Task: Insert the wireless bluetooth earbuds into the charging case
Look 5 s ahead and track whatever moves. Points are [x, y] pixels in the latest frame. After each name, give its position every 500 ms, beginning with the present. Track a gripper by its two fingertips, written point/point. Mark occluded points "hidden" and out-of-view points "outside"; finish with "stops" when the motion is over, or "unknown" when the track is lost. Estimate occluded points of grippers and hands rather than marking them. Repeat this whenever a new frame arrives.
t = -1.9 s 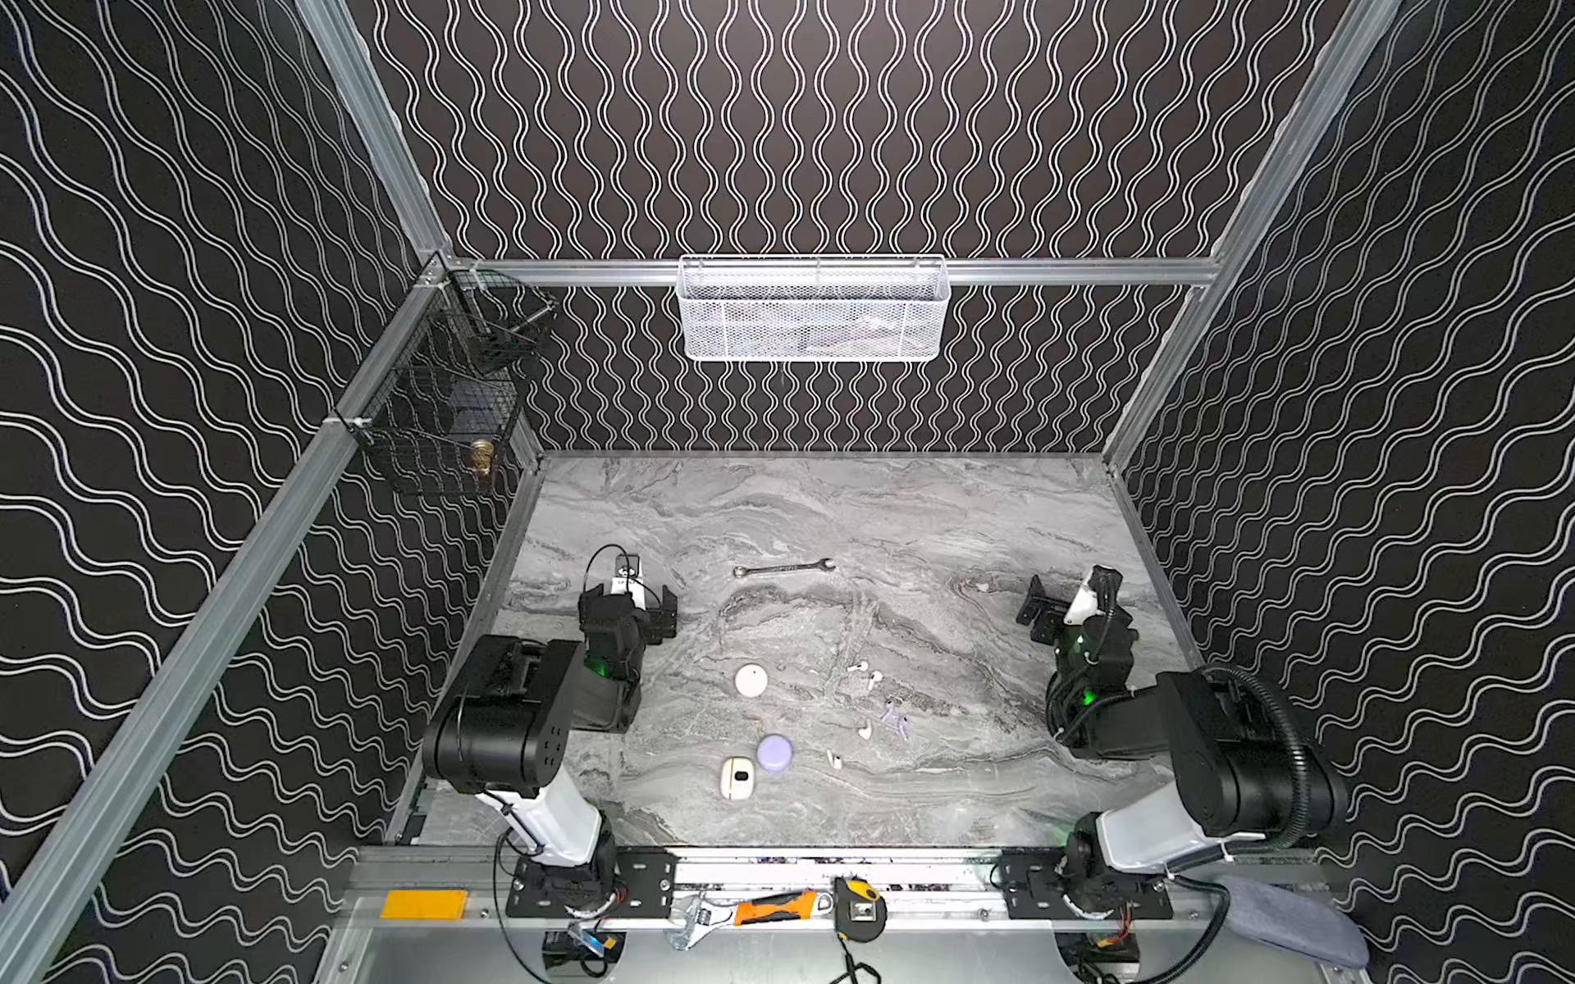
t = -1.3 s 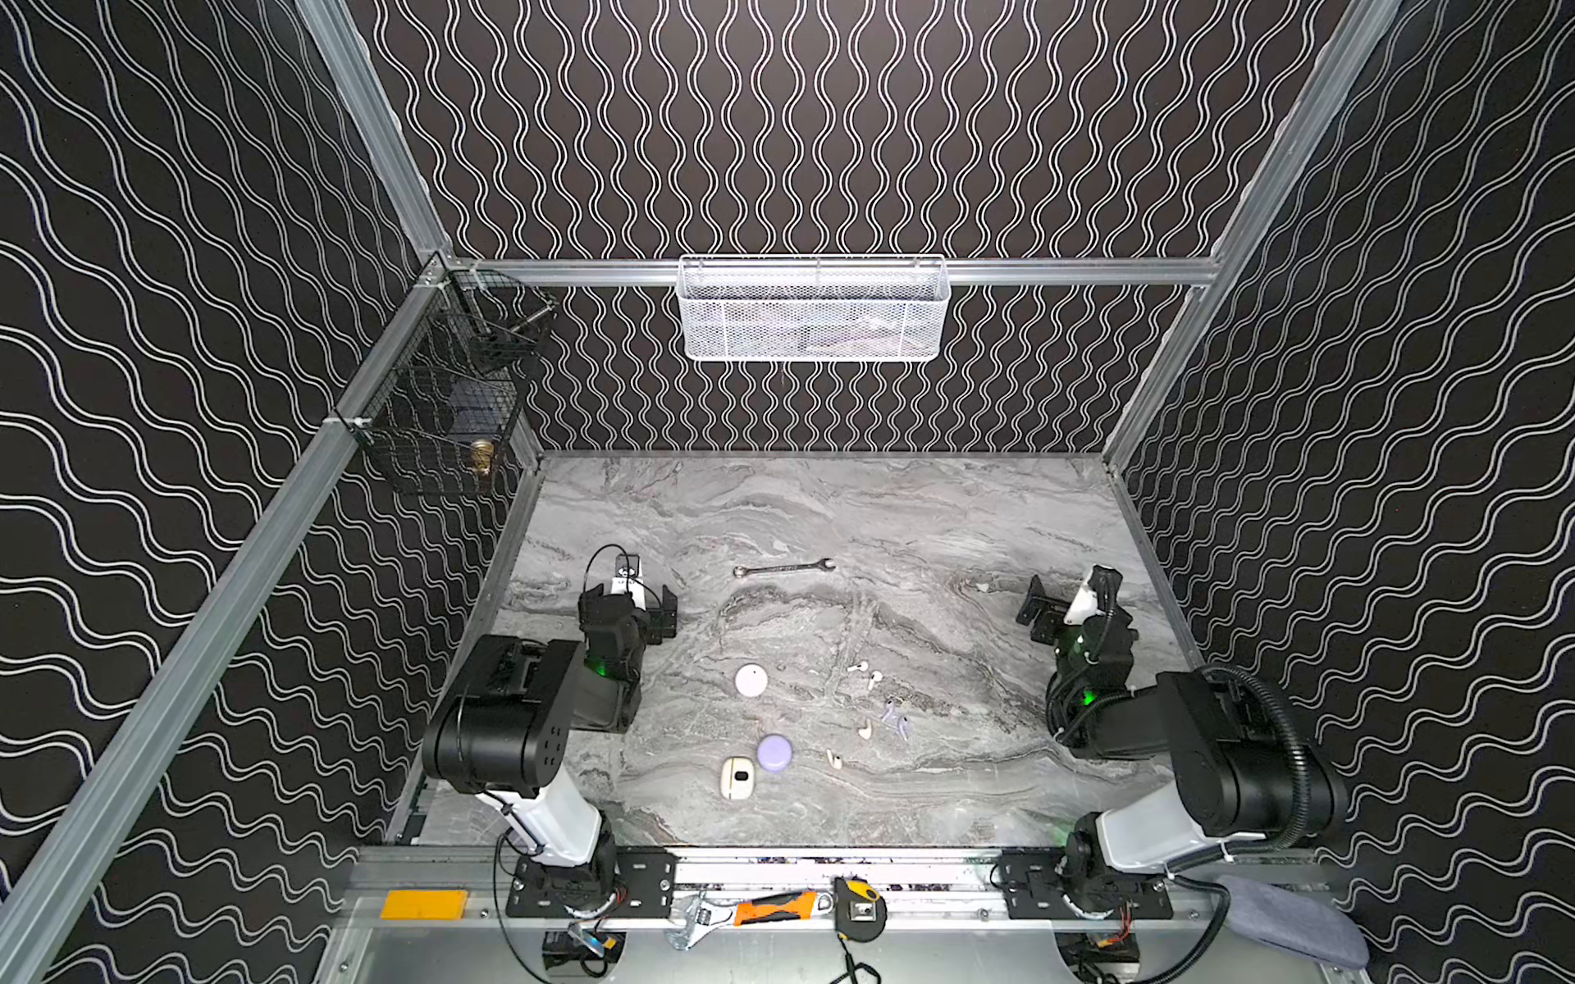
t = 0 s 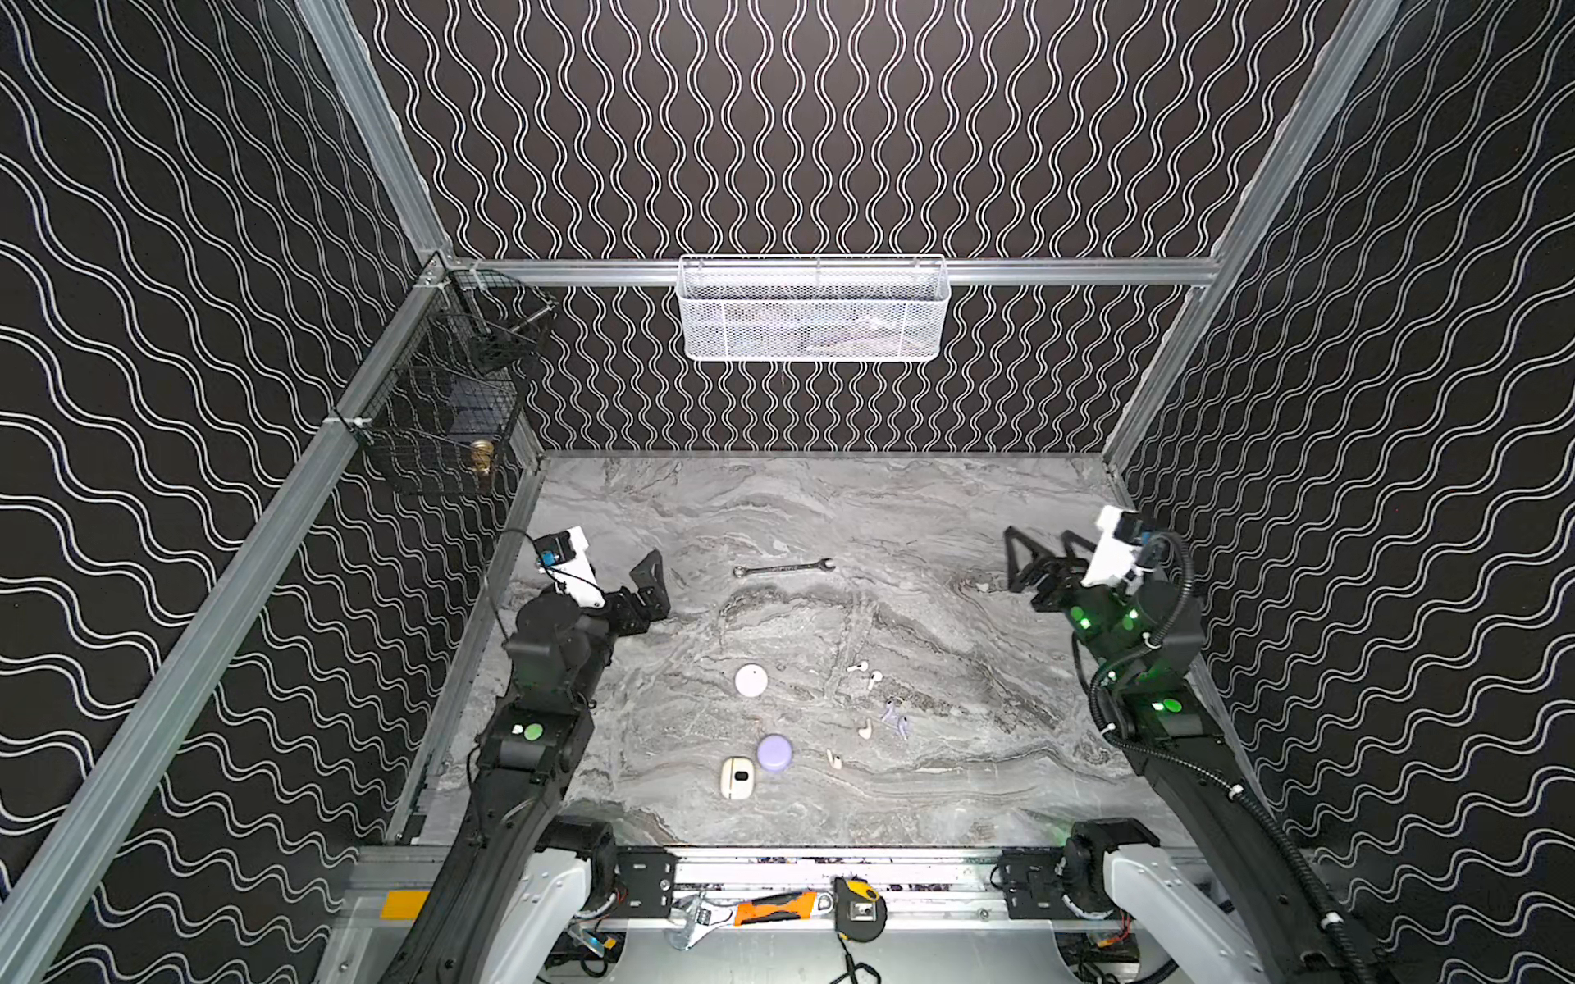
robot's left gripper: [593, 568]/[654, 555] [593, 660]/[646, 638] stops
robot's right gripper: [1006, 530]/[1059, 530] [818, 611]/[858, 582] [740, 666]/[784, 633] [733, 695]/[775, 658] [752, 698]/[796, 664] [779, 685]/[825, 655] [762, 695]/[807, 662] [754, 697]/[798, 663] [776, 678]/[822, 648] [766, 677]/[809, 643] [740, 688]/[782, 658]

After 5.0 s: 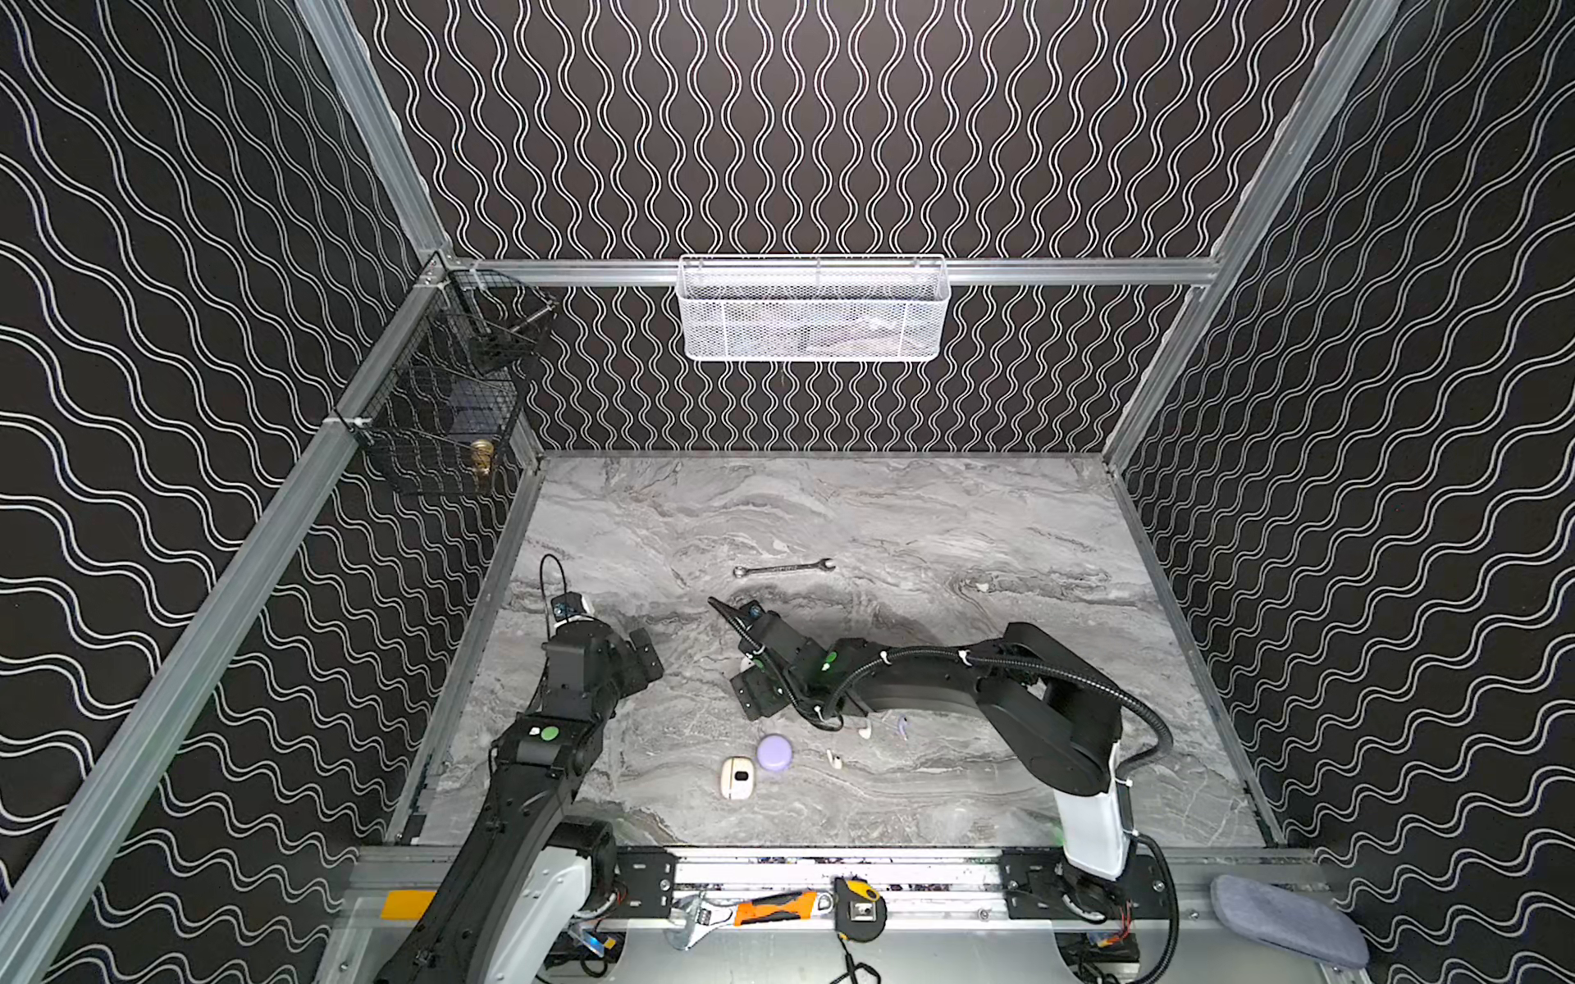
round white charging case: [756, 667] hidden hidden hidden [795, 588] [787, 588] [785, 590] [788, 590] [790, 590] [797, 600] [788, 648]
robot's left gripper: [589, 661]/[646, 637] [589, 661]/[646, 637] [589, 661]/[646, 637] [625, 584]/[674, 571] [695, 560]/[722, 575] [749, 588]/[765, 602] [779, 597]/[791, 607] [784, 595]/[793, 601] [787, 595]/[796, 602] [791, 603]/[799, 611] [783, 648]/[789, 661]
robot's right gripper: [740, 688]/[782, 658] [741, 683]/[777, 658] [743, 676]/[767, 660] [773, 650]/[793, 624] [784, 602]/[806, 569] [775, 603]/[794, 568] [773, 607]/[791, 571] [774, 605]/[793, 570] [776, 606]/[795, 572] [779, 637]/[811, 576] [825, 663]/[859, 607]

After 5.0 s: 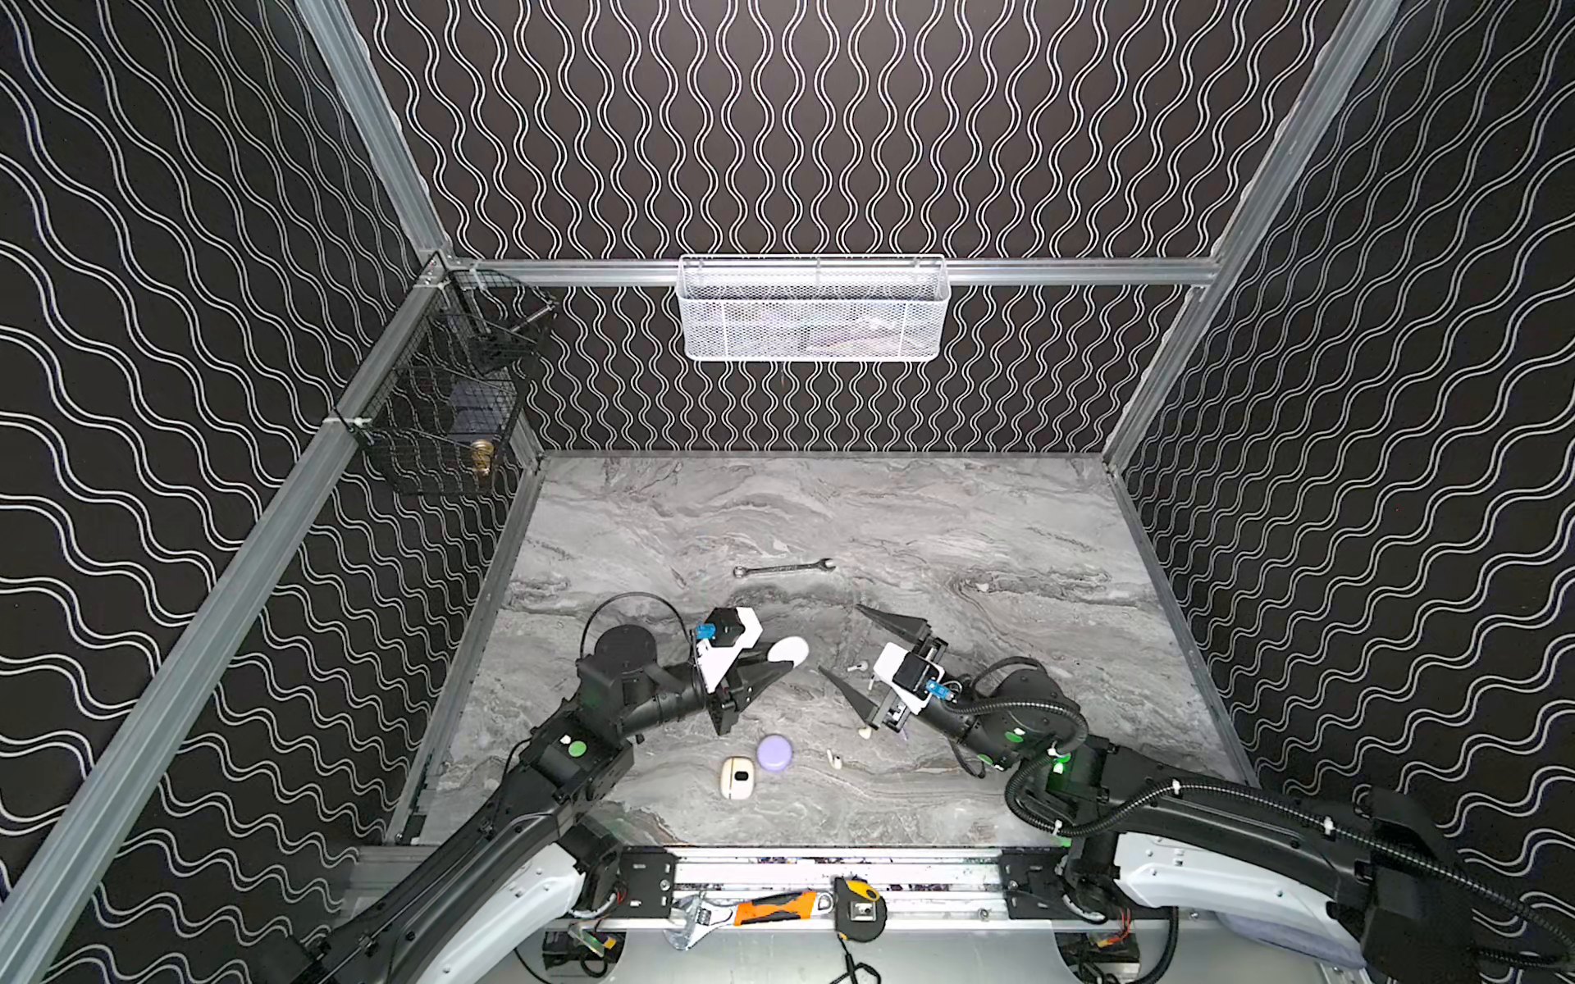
robot's right gripper: [822, 664]/[856, 608] [805, 673]/[832, 618] [801, 663]/[828, 614] [805, 643]/[835, 600] [874, 564]/[922, 545] [883, 679]/[918, 675] [868, 663]/[894, 662] [863, 670]/[889, 667] [862, 675]/[884, 671] stops

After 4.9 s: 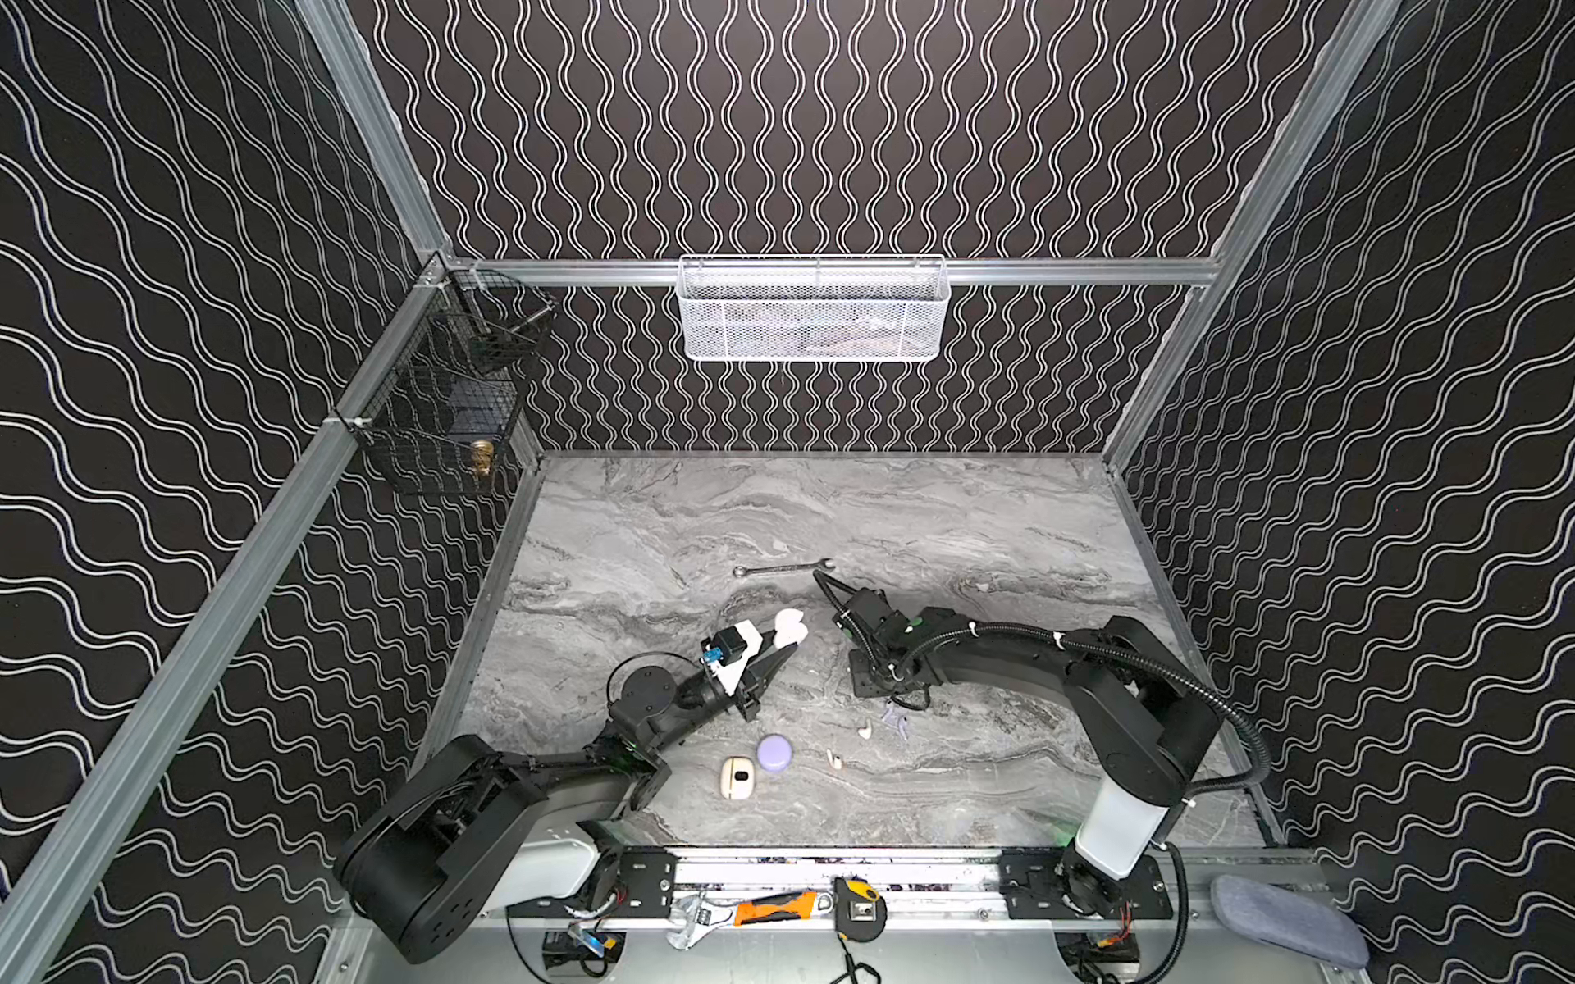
robot's right gripper: [867, 678]/[878, 676] [861, 677]/[878, 675] [873, 677]/[882, 676] [879, 636]/[886, 636] [815, 621]/[820, 621] [798, 621]/[803, 623] [797, 623]/[802, 625] [794, 625]/[799, 627] [789, 624]/[795, 627] [785, 628]/[791, 630] [777, 627]/[795, 636]

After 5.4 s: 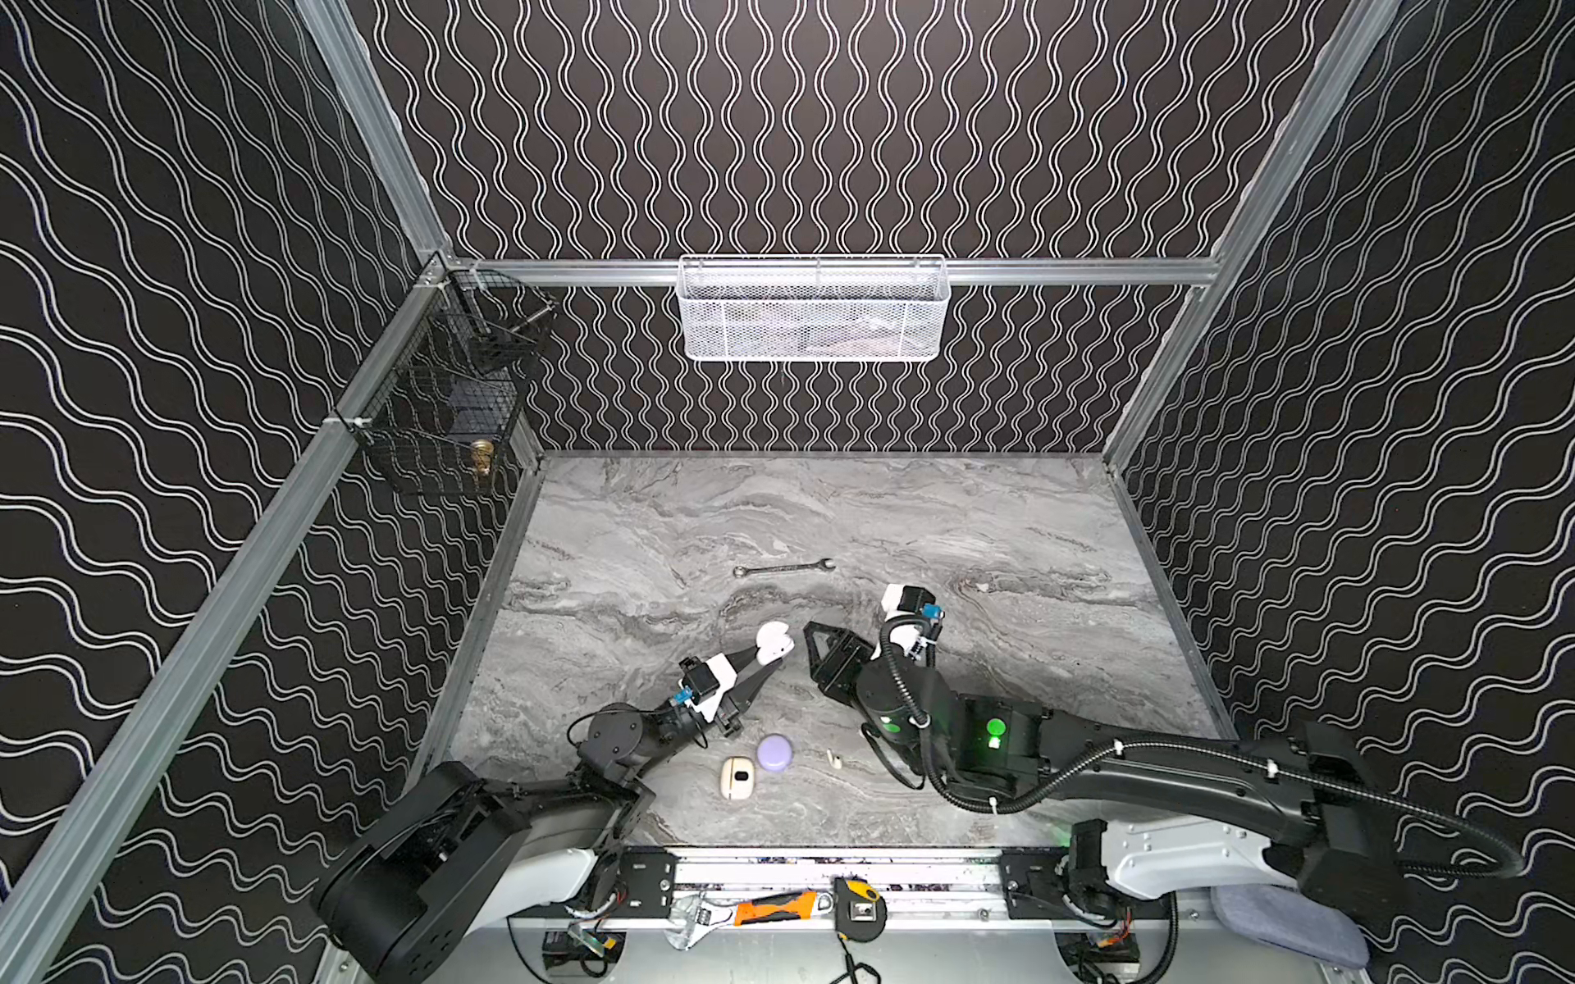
robot's right gripper: [808, 625]/[830, 635] [869, 638]/[898, 645] [839, 649]/[865, 647] [848, 660]/[873, 656] [847, 668]/[869, 664] [846, 663]/[861, 661] [849, 664]/[864, 662] [856, 670]/[870, 668] [853, 668]/[871, 666] [862, 667]/[872, 666] [852, 616]/[861, 616]

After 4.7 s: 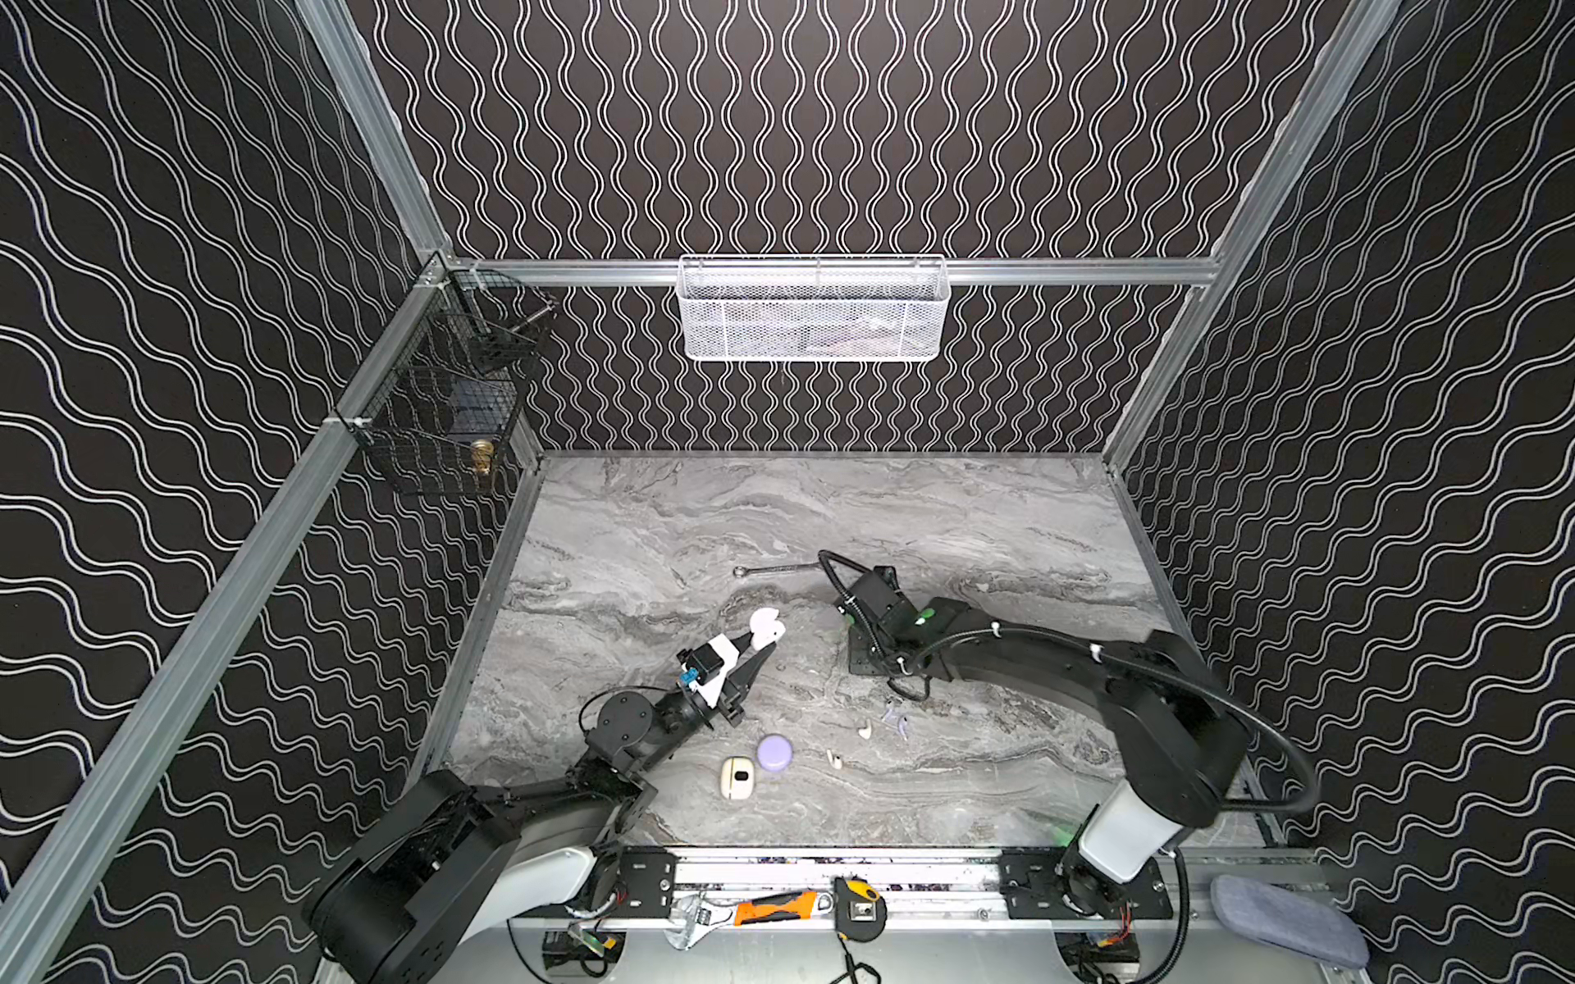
robot's right gripper: [865, 650]/[874, 650] [818, 617]/[827, 616] [781, 624]/[790, 624] [773, 629]/[782, 628] [771, 626]/[780, 624] [771, 632]/[779, 630] [772, 639]/[780, 636] [763, 650]/[780, 643] [793, 629]/[817, 620] [786, 570]/[810, 566] [775, 617]/[795, 610]

